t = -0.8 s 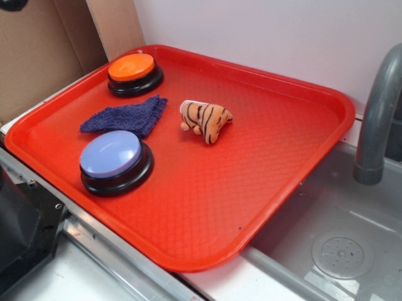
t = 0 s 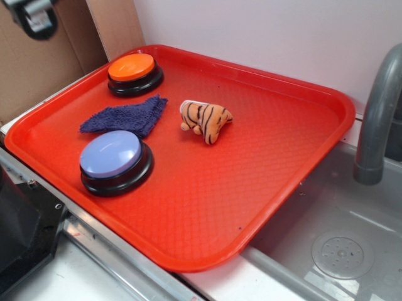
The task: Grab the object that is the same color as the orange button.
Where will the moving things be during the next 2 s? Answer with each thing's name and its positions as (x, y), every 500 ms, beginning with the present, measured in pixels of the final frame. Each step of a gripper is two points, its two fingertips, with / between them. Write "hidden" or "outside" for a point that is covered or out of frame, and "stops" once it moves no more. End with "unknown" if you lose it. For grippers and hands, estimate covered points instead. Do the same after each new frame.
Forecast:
orange striped plush tiger: (205, 120) (205, 120) (205, 120) (209, 113) (204, 108)
robot's right gripper: (32, 18)/(53, 37) (113, 48)/(115, 72) (182, 81)/(179, 112) (218, 110)/(215, 136) (216, 116)/(214, 136)

